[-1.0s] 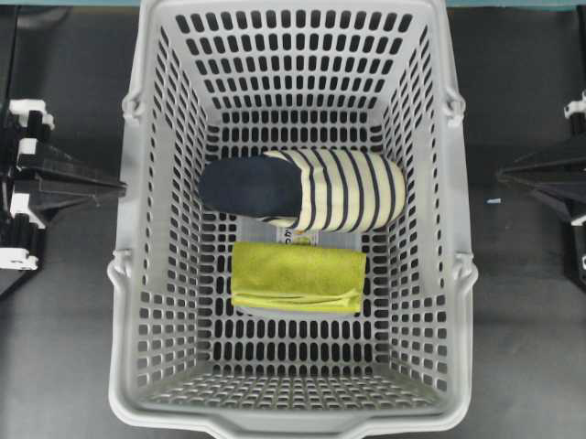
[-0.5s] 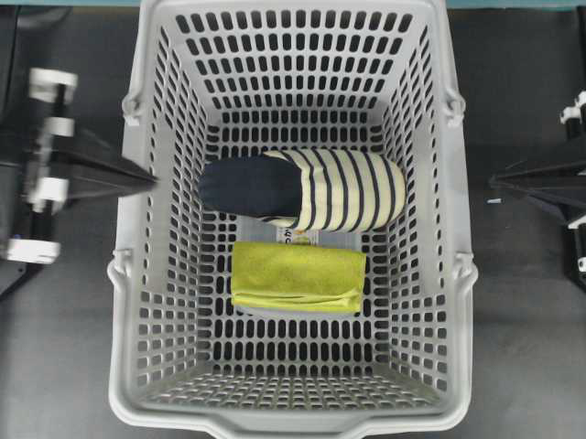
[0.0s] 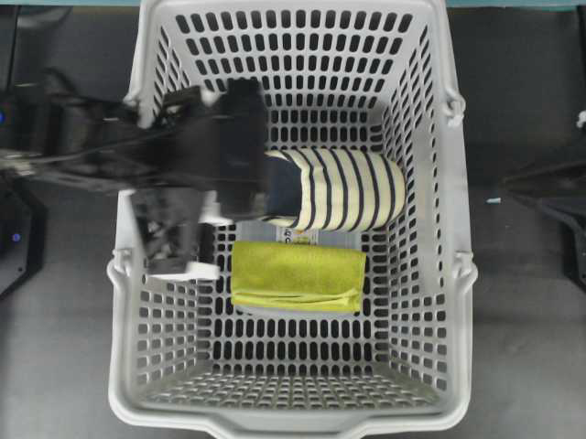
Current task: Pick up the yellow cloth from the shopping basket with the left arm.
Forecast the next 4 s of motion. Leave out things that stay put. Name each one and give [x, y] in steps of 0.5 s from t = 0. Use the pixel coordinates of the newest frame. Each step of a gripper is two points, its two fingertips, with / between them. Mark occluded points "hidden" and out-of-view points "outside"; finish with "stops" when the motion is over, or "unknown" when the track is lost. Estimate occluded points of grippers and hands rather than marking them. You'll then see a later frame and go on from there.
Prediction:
yellow cloth: [298, 277] [298, 277] [293, 280] [288, 284] [285, 283] [287, 260] [301, 228] [296, 226] [281, 234]
robot's left gripper: [283, 209]/[282, 216] [324, 204]/[322, 275] [324, 252]/[320, 320] [313, 261]/[309, 320] [304, 279]/[303, 290] [315, 249]/[314, 263] [322, 226]/[322, 240] [314, 226]/[314, 239] [300, 230]/[300, 244]
robot's right gripper: [529, 201]/[526, 171] [554, 223]/[547, 143] [555, 222]/[548, 143] [555, 222]/[548, 143] [554, 222]/[547, 144] [552, 217]/[546, 140] [549, 218]/[544, 141] [550, 218]/[545, 142] [559, 216]/[554, 139]

